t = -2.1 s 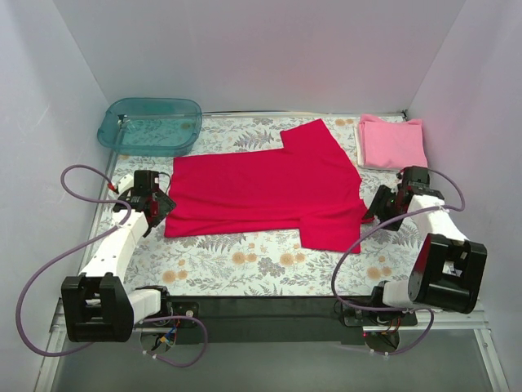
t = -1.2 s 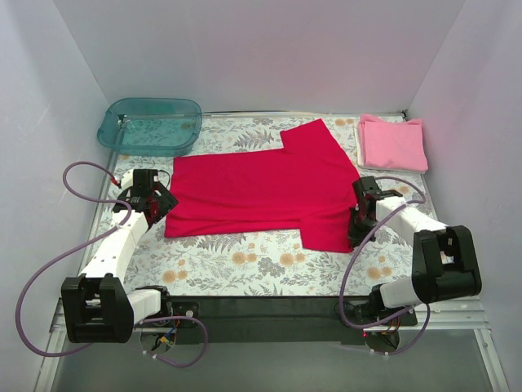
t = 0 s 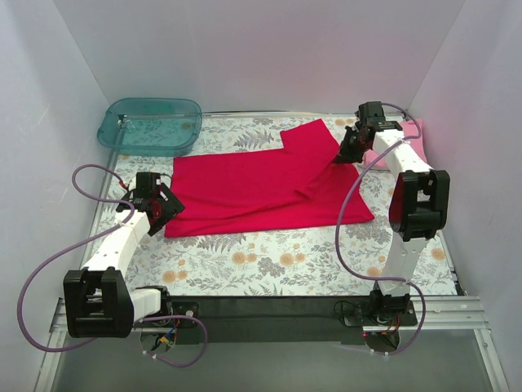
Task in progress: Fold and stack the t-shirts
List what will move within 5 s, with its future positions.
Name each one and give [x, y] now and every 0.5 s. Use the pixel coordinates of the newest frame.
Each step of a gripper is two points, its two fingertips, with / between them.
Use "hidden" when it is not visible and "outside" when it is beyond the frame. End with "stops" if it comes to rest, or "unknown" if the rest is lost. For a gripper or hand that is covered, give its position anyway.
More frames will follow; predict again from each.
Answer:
red t-shirt: [272, 187] [272, 187] [272, 188] [273, 189] [274, 189] [276, 197] stops
robot's left gripper: [170, 226]/[175, 206] [173, 230]/[177, 211] [174, 230]/[178, 211] [181, 219]/[184, 208] [181, 225]/[181, 221] [172, 238]/[174, 218] [173, 226]/[176, 205] stops
robot's right gripper: [334, 161]/[334, 161] [335, 169]/[335, 169] [335, 168]/[344, 173] [352, 186]/[361, 191] [359, 213]/[368, 219] [360, 213]/[370, 220] [324, 188]/[335, 198] [316, 190]/[326, 201] [312, 184]/[322, 195] [305, 166]/[315, 176] [309, 159]/[320, 167]

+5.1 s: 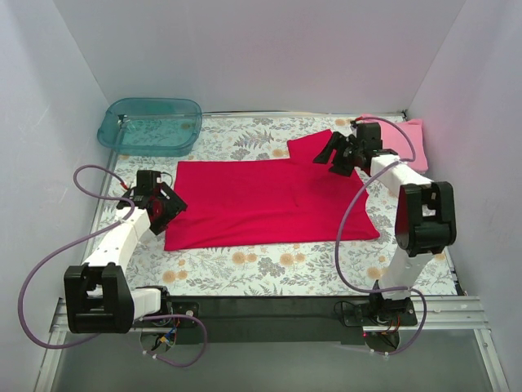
robot's left gripper: [176, 224]/[179, 205] [181, 222]/[183, 216] [181, 209]/[181, 209] [177, 213]/[178, 206] [177, 217]/[178, 211] [177, 216]/[178, 214] [177, 217]/[178, 215] [177, 214]/[177, 214] [173, 214]/[173, 214] [181, 209]/[183, 201] [187, 235]/[189, 228]
robot's right gripper: [315, 161]/[327, 168] [329, 197]/[344, 201] [339, 217]/[355, 220] [343, 221]/[359, 225] [344, 221]/[360, 225] [344, 221]/[360, 225] [345, 221]/[361, 225] [347, 224]/[363, 229] [353, 224]/[368, 230] [351, 218]/[366, 223] [351, 229]/[366, 234]

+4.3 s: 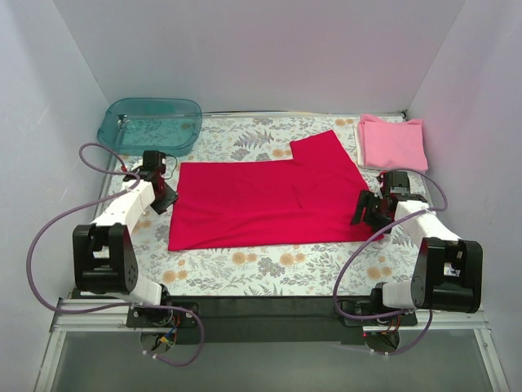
red t-shirt: [279, 198] [278, 203] [277, 207] [277, 210] stops
robot's left gripper: [171, 207]/[172, 201] [187, 232]/[190, 225] [179, 242]/[180, 235] [169, 242]/[171, 230] [182, 203]/[185, 192] [182, 217]/[184, 209] [176, 227]/[178, 217] [172, 205]/[175, 184] [177, 191]/[184, 172] [177, 185]/[185, 171] [182, 182]/[188, 172]
robot's right gripper: [353, 223]/[369, 228] [350, 223]/[365, 228] [349, 236]/[366, 241] [349, 243]/[367, 249] [346, 207]/[362, 212] [345, 197]/[360, 200] [350, 166]/[363, 167] [344, 170]/[353, 171] [348, 174]/[355, 174] stops

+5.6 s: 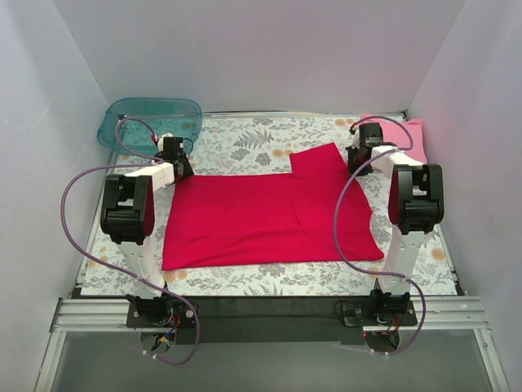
red t-shirt: [276, 214] [276, 214] [276, 214] [276, 215] [276, 218] [276, 221] [276, 225] [277, 229] stops
robot's left gripper: [181, 180]/[186, 171] [182, 176]/[182, 175] [182, 177]/[182, 177] [180, 183]/[180, 183] [176, 178]/[176, 178] [174, 186]/[174, 186] [172, 193]/[172, 193] [173, 206]/[173, 206] [172, 216]/[176, 209] [167, 206]/[177, 188] [173, 205]/[182, 187]
robot's right gripper: [351, 175]/[351, 175] [352, 175]/[352, 175] [352, 174]/[352, 174] [356, 168]/[356, 168] [362, 172]/[362, 172] [362, 180]/[362, 180] [364, 190]/[364, 190] [363, 203]/[363, 203] [358, 206]/[365, 208] [347, 170]/[358, 172] [342, 176]/[352, 177]

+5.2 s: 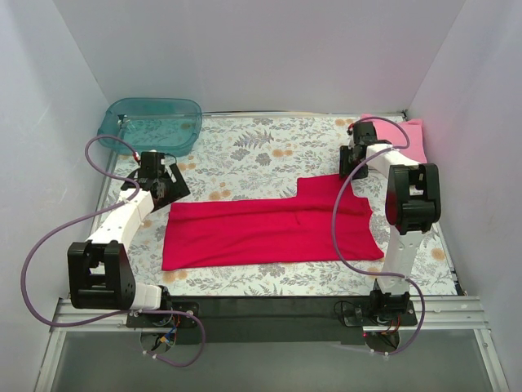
robot's left gripper: [174, 207]/[184, 188] [176, 208]/[184, 193] [178, 214]/[187, 196] [179, 215]/[186, 196] [180, 217]/[188, 198] [179, 217]/[188, 199] [179, 212]/[188, 193] [178, 214]/[187, 193] [180, 214]/[189, 193] [187, 214]/[196, 193] [189, 215]/[197, 196]
robot's right gripper: [342, 177]/[351, 177] [344, 176]/[344, 176] [341, 188]/[341, 188] [330, 239]/[330, 239] [340, 259]/[341, 259] [353, 244]/[358, 245] [297, 203]/[310, 202] [251, 207]/[261, 203] [248, 230]/[257, 223] [251, 235]/[260, 227] [310, 193]/[325, 192]

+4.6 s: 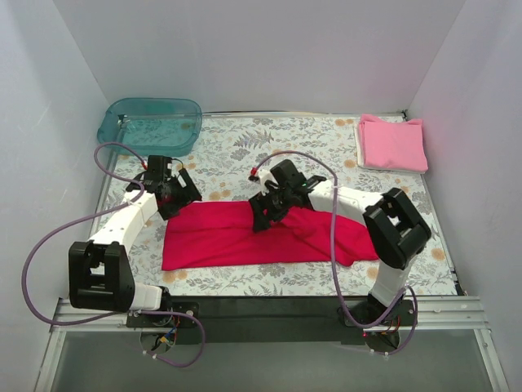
red t-shirt: [271, 234] [271, 234] [271, 234] [271, 233] [272, 231] [272, 230] [272, 230] [270, 217] [269, 207] stops
robot's left gripper: [189, 214]/[197, 193] [190, 218]/[197, 199] [189, 217]/[197, 198] [188, 219]/[197, 201] [188, 219]/[196, 201] [187, 219]/[195, 200] [186, 218]/[195, 200] [185, 215]/[194, 196] [185, 199]/[193, 179] [211, 186]/[224, 167] [283, 192]/[298, 184]
robot's right gripper: [254, 228]/[264, 220] [334, 198]/[348, 199] [366, 208]/[373, 212] [361, 219]/[362, 219] [369, 196]/[369, 196] [366, 196]/[366, 196] [364, 181]/[373, 184] [344, 207]/[352, 210] [340, 183]/[349, 185] [347, 194]/[357, 196] [356, 206]/[365, 210]

